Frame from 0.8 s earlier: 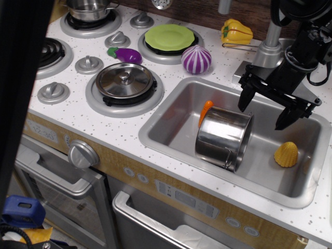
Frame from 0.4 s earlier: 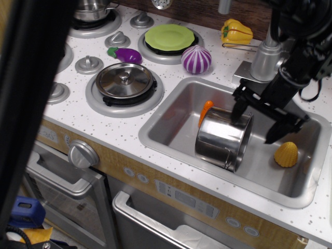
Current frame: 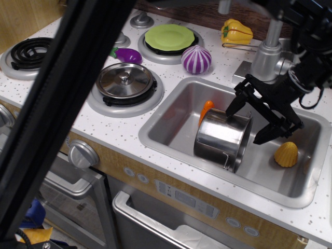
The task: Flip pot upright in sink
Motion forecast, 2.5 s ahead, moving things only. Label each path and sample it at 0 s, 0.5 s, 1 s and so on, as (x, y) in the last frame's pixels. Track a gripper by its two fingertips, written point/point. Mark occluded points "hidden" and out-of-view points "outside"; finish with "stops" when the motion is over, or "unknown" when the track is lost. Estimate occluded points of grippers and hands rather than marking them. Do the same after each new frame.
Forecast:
stainless steel pot: (223, 141) (222, 141) (218, 139) (212, 136) (217, 138) (222, 139)
black gripper: (227, 115)/(255, 143) (218, 118)/(245, 148) (206, 117)/(230, 143) (193, 113)/(214, 128) (191, 120)/(213, 134) (190, 126)/(212, 139)

